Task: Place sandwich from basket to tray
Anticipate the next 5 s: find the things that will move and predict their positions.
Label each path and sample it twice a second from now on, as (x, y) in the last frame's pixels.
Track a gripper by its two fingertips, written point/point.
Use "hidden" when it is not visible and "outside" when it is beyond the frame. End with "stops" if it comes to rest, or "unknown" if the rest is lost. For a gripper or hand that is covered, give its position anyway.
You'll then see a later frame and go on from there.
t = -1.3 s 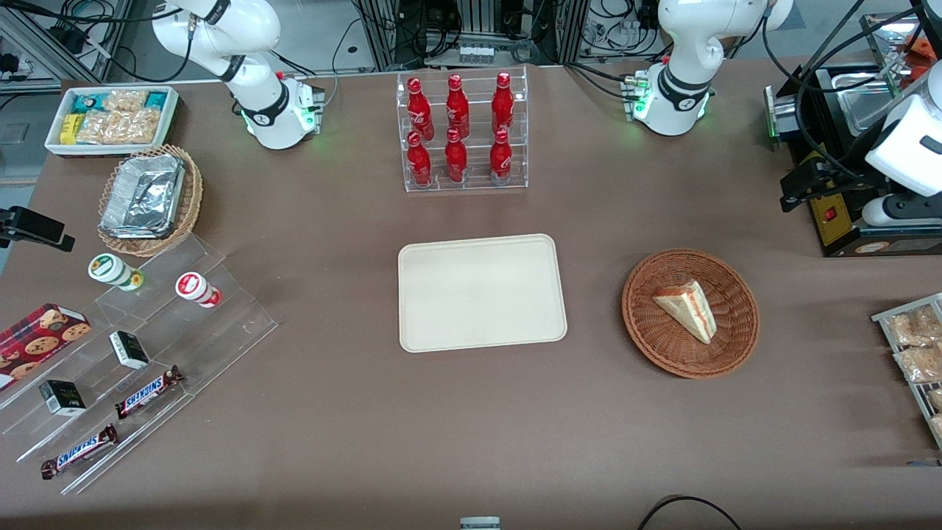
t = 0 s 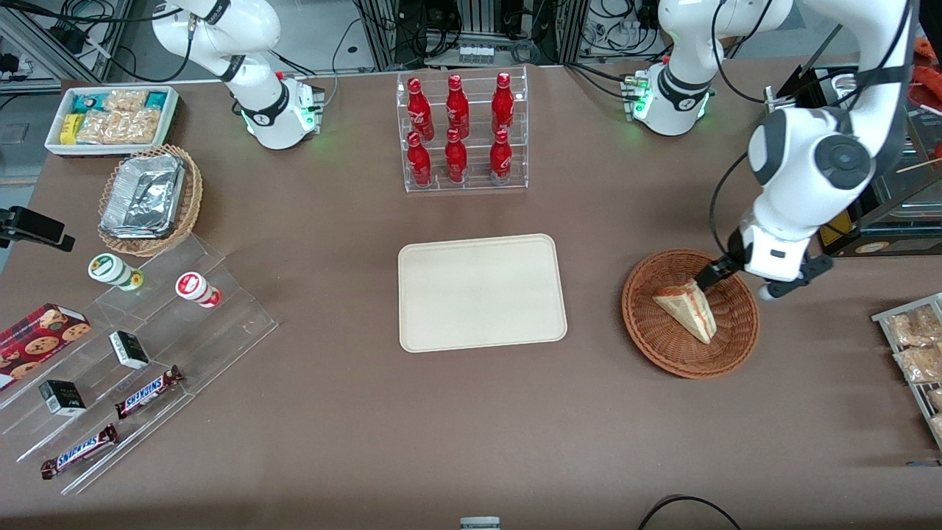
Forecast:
triangular sandwich: (687, 309) (691, 311) (694, 313) (673, 299) (609, 284) (512, 286) (477, 289) stops
gripper: (703, 286)/(738, 266) (681, 296)/(712, 275) (679, 303)/(696, 291) (715, 279)/(724, 274) (589, 251)/(598, 248) (495, 266)/(503, 265) (473, 274)/(481, 274) (467, 276)/(485, 274) (497, 268)/(543, 254) (651, 242)/(704, 224) (764, 205)/(822, 198)

